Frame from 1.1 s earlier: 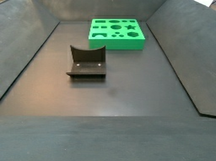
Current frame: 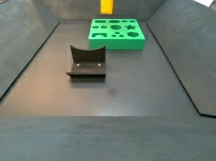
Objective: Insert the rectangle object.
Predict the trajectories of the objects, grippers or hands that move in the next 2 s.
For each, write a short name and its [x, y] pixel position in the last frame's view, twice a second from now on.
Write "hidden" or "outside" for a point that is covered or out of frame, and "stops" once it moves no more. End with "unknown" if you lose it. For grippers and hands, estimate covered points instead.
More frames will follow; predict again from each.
yellow rectangular peg: [107, 6] [102, 10] [98, 11] stops

